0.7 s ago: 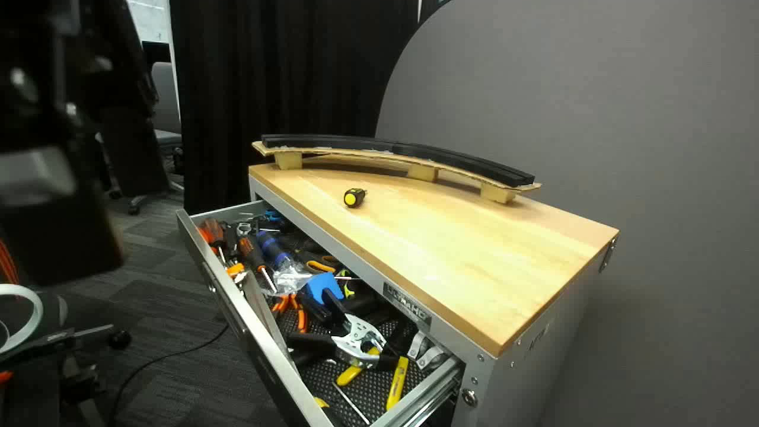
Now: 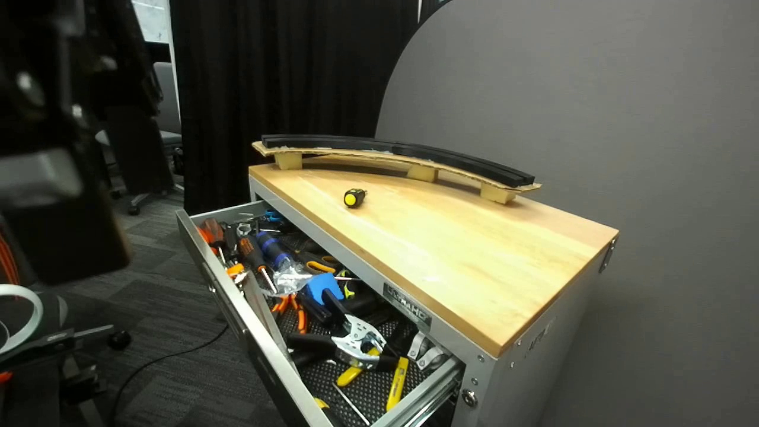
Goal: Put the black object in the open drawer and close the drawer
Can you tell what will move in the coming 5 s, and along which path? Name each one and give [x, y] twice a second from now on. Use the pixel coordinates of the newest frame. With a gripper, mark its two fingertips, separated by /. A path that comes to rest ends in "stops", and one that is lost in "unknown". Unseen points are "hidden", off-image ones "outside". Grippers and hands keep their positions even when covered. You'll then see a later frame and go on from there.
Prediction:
black and yellow screwdriver: [356, 197] [356, 197] [356, 197] [356, 197] [356, 197] [356, 199] [338, 207] [304, 227] [279, 247] [274, 254] [274, 254]
gripper: [91, 270]/[151, 195] [280, 217]/[257, 181] [322, 206]/[295, 186] [358, 215]/[331, 198] [373, 208]/[346, 193] [367, 207]/[354, 200] [344, 218]/[334, 212] [309, 234]/[299, 225] [267, 280]/[255, 265] [236, 305]/[213, 269] [218, 345]/[203, 317]

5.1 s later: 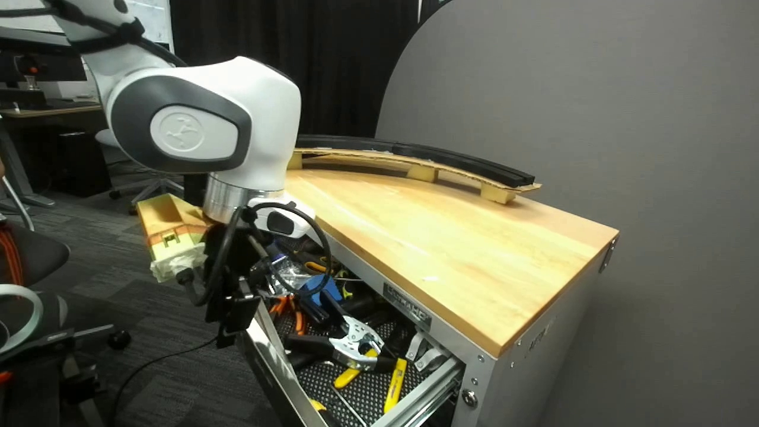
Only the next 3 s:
metal tool drawer: [308, 312] [332, 311] [354, 310] [359, 307] [365, 304] stops
gripper: [224, 346]/[212, 321] [257, 312]/[256, 310] [296, 295]/[295, 293] [315, 280]/[314, 277] [321, 269]/[320, 267] [327, 267]/[325, 265] [306, 296]/[293, 277]

